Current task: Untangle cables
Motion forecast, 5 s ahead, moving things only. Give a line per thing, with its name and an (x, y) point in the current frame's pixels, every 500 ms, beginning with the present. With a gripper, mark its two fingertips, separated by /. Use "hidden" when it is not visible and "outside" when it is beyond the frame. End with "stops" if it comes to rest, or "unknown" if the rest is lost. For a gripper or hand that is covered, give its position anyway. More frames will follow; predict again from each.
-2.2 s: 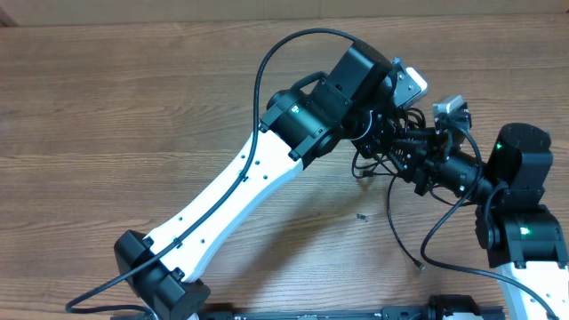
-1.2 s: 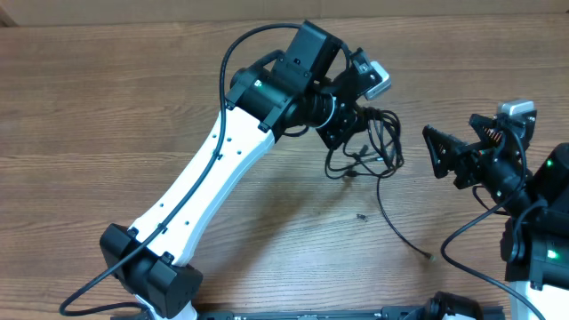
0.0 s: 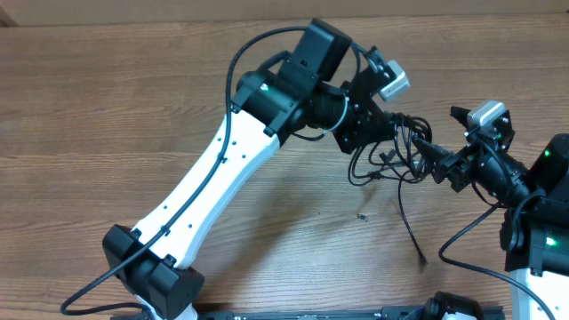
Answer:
tangled black cables: (398, 159) (405, 161) (405, 162) (405, 163) (405, 158) (422, 144) (428, 142) (420, 143) (415, 146) (409, 146) (401, 134)
robot's left gripper: (395, 135)/(396, 135) (405, 142)/(405, 142) (405, 141)/(405, 141) (411, 140)/(411, 141) (404, 131)/(426, 167) (371, 123)/(398, 152) (390, 121)/(419, 161) (365, 101)/(399, 136) (378, 111)/(408, 145) (398, 128)/(398, 128) (403, 126)/(403, 126)
robot's right gripper: (415, 137)/(448, 111) (429, 125)/(429, 125) (424, 130)/(430, 124) (426, 128)/(426, 128) (431, 126)/(431, 126) (448, 118)/(448, 118) (445, 119)/(445, 119) (437, 122)/(437, 122) (429, 125)/(429, 125) (425, 129)/(425, 129) (426, 129)/(426, 129)

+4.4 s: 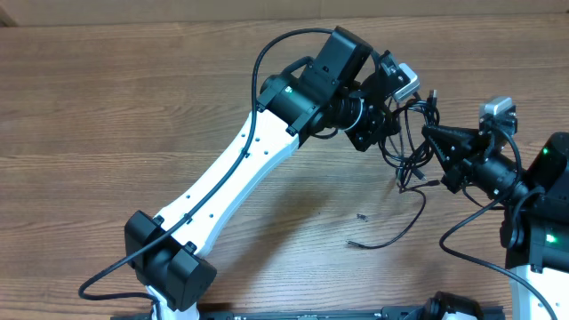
tangled black cables: (411, 148) (403, 136) (390, 117) (381, 121) (377, 134) (381, 142) (385, 144) (389, 150) (394, 155) (389, 149) (377, 138)
small dark cable tie: (362, 217) (362, 217) (362, 217) (354, 213) (345, 210) stops
robot's left gripper: (397, 128)/(397, 128) (403, 127)/(403, 128) (368, 90)/(368, 90) (325, 84)/(325, 84) (336, 94)/(337, 94) (377, 127)/(377, 127) (380, 126)/(380, 127) (392, 137)/(392, 138) (394, 139)/(395, 139) (385, 121)/(385, 121) (361, 100)/(361, 100)
robot's right gripper: (426, 129)/(426, 129) (426, 129)/(426, 129) (416, 141)/(416, 141) (410, 146)/(410, 146) (408, 149)/(419, 139) (414, 144)/(431, 132) (410, 144)/(427, 132) (407, 145)/(423, 131) (415, 138)/(415, 137) (414, 140)/(414, 140) (413, 142)/(413, 142)

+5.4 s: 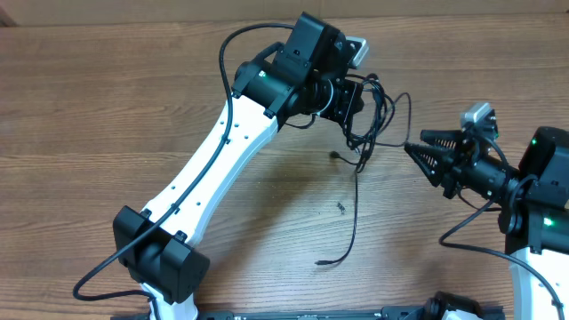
tangled black cables: (368, 129) (386, 144) (390, 153) (391, 152) (391, 151) (379, 127) (360, 124) (376, 139) (394, 150) (393, 148) (386, 144)
robot's left gripper: (362, 106)/(363, 106) (383, 124)/(384, 124) (395, 134)/(395, 134) (396, 134)/(396, 134) (393, 125)/(393, 125) (344, 98)/(345, 98) (326, 95)/(326, 95) (375, 126)/(375, 126) (392, 132)/(392, 132) (393, 131)/(393, 132) (379, 119)/(379, 119)
robot's right gripper: (407, 146)/(420, 134) (408, 140)/(428, 122) (415, 131)/(420, 127) (418, 129)/(422, 126) (416, 133)/(416, 133) (417, 147)/(417, 147) (419, 153)/(437, 141) (414, 153)/(445, 130) (411, 145)/(438, 126) (421, 137)/(422, 136) (418, 142)/(418, 141)

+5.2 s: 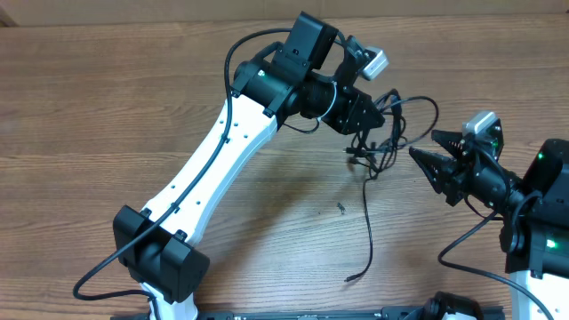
tangled black cables: (383, 142) (391, 149) (397, 155) (397, 153) (377, 133) (376, 148) (387, 162) (390, 164) (388, 164) (384, 163) (377, 150)
robot's left gripper: (383, 121)/(383, 121) (396, 132)/(396, 133) (398, 135)/(398, 135) (399, 133)/(399, 133) (362, 111)/(362, 111) (361, 124)/(361, 124) (382, 147)/(382, 147) (386, 144)/(386, 144) (386, 143)/(386, 143) (349, 116)/(350, 116) (323, 109)/(323, 109)
robot's right gripper: (413, 149)/(430, 134) (416, 143)/(430, 132) (418, 141)/(428, 133) (421, 138)/(421, 138) (427, 150)/(427, 150) (417, 166)/(449, 142) (416, 152)/(444, 131) (407, 154)/(419, 141) (410, 150)/(410, 150) (406, 164)/(406, 164) (433, 162)/(433, 162)

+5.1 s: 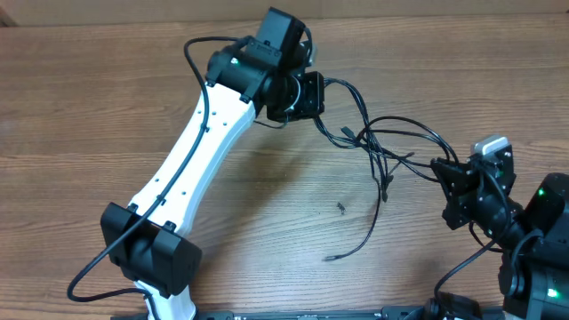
tangled black cables: (376, 148) (365, 145) (331, 143) (386, 164) (390, 172) (396, 182) (362, 144) (341, 135) (324, 128) (283, 127) (238, 129)
small dark cable tie: (341, 208) (341, 208) (329, 207) (326, 207) (326, 207) (326, 207) (326, 207) (229, 236) (199, 246) stops
robot's left gripper: (320, 108)/(320, 108) (315, 109)/(315, 108) (335, 102)/(335, 102) (384, 138)/(384, 138) (402, 152)/(402, 152) (402, 165)/(402, 165) (319, 119)/(319, 120) (304, 109)/(305, 109) (262, 88)/(263, 88) (227, 83)/(227, 83) (179, 90)/(180, 90)
robot's right gripper: (436, 162)/(436, 162) (440, 171)/(441, 170) (427, 168)/(464, 157) (415, 169)/(453, 154) (409, 164)/(450, 145) (435, 133)/(486, 124) (486, 122)/(543, 134) (480, 128)/(535, 142) (481, 133)/(534, 150) (473, 132)/(525, 147) (484, 136)/(537, 155)

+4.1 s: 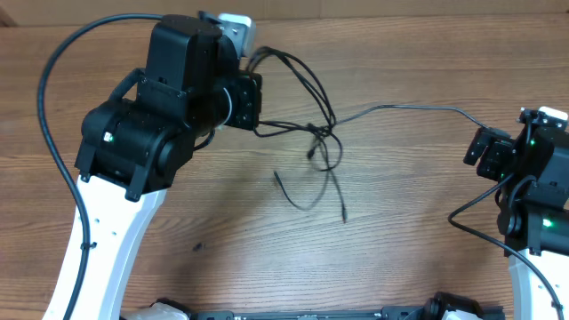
tangled black cables: (320, 126) (274, 128) (228, 129) (222, 133) (274, 140) (317, 146) (317, 146) (317, 146) (317, 146) (318, 146) (331, 147)
robot's left gripper: (251, 84)/(252, 84) (214, 89)/(214, 89) (180, 90)/(180, 90) (247, 91)/(248, 92) (264, 89)/(309, 101) (253, 87)/(300, 95) (213, 98)/(266, 98) stops
robot's right gripper: (481, 134)/(535, 150) (474, 133)/(526, 149) (478, 134)/(530, 152) (411, 127)/(441, 121) (403, 136)/(418, 131) (403, 137)/(419, 138) (391, 126)/(413, 136) (353, 127)/(377, 133) (346, 125)/(370, 132) (351, 134)/(351, 134) (379, 117)/(379, 117)

